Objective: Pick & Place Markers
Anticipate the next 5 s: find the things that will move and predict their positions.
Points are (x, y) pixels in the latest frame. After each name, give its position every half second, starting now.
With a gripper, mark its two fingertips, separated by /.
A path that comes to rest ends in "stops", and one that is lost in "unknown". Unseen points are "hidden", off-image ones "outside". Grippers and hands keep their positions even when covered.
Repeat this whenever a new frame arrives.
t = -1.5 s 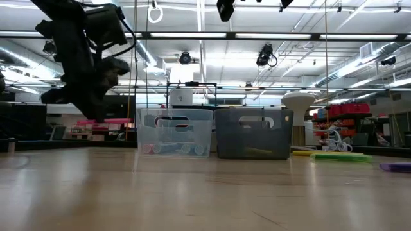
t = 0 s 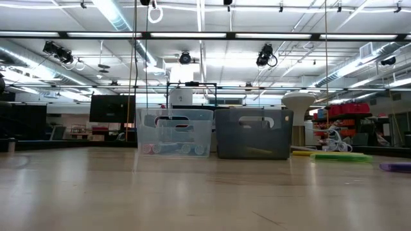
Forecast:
pink marker: hidden hidden hidden hidden hidden (253, 18) (265, 43) (259, 54) (253, 75) (249, 108) (248, 125)
robot's right gripper: outside outside outside outside outside (251, 22)/(252, 23) (261, 44)/(262, 44) (255, 60)/(256, 60) (253, 71)/(254, 72) (241, 116)/(242, 116) (244, 134)/(246, 135)

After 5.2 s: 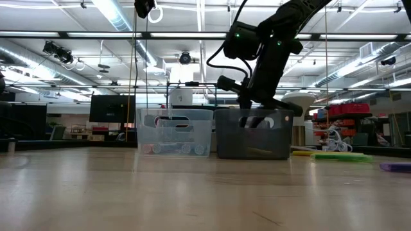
pink marker: (247, 125) (247, 125) (245, 141) (245, 152) stops
robot's left gripper: outside outside outside (137, 4)/outside (122, 26)/(119, 16) (111, 51)/(111, 44) (112, 64)/(111, 58) (116, 71)/(115, 65) (117, 91)/(116, 86) stops
robot's right gripper: (240, 133)/(246, 135) (238, 132)/(246, 135) (236, 131)/(244, 134) (224, 105)/(230, 109) (221, 65)/(224, 68) (197, 5)/(198, 10) outside outside outside outside (253, 26)/(254, 33)

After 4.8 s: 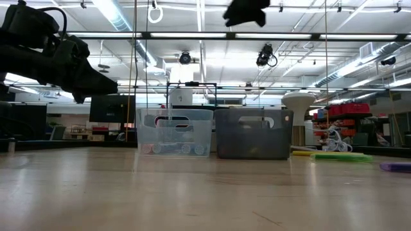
green marker: (341, 157) (341, 157) (341, 157) (341, 157) (341, 157) (341, 157) (341, 157) (341, 157) (341, 157) (351, 157) (345, 159)
robot's right gripper: (225, 18)/(228, 25) (299, 38)/(300, 44) (310, 35)/(313, 42) (310, 46)/(318, 52) (318, 75)/(329, 79) (327, 107)/(334, 110) (337, 141)/(340, 143) (340, 156)/(341, 157) (335, 159)/(344, 161) (350, 159)/(356, 160) (331, 156)/(343, 159)

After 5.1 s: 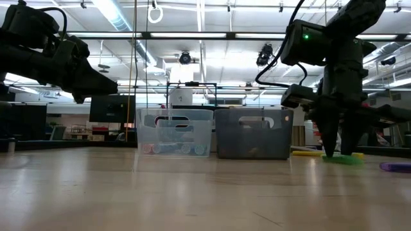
robot's right gripper: (330, 155)/(344, 159) (327, 141)/(336, 146) (348, 133)/(341, 140) (344, 133)/(328, 134) (360, 147)/(344, 144) (350, 160)/(336, 157) (351, 167)/(335, 165) (353, 164)/(336, 163) (349, 161)/(332, 161) (344, 159)/(331, 161) (335, 157)/(326, 160)

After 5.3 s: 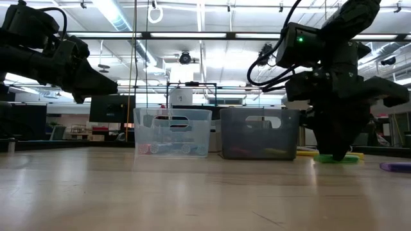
green marker: (336, 158) (334, 158) (341, 157) (356, 146) (365, 122) (330, 110) (296, 99) (260, 99) (228, 102) hidden hidden
robot's right gripper: (339, 161)/(328, 161) (348, 164)/(337, 164) (348, 164)/(346, 164) (364, 149)/(362, 149) (368, 122)/(367, 122) (327, 93)/(328, 94) (299, 97)/(301, 98) (249, 95)/(251, 96) (225, 100)/(226, 101) (214, 114)/(215, 114) (211, 136)/(212, 137)

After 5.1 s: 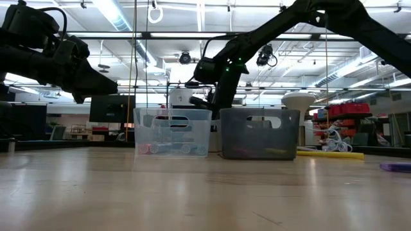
robot's right gripper: (209, 136)/(212, 137) (203, 134)/(210, 136) (204, 115)/(211, 118) (221, 75)/(227, 80) (269, 58)/(272, 64) (352, 67)/(351, 73) outside outside outside outside outside

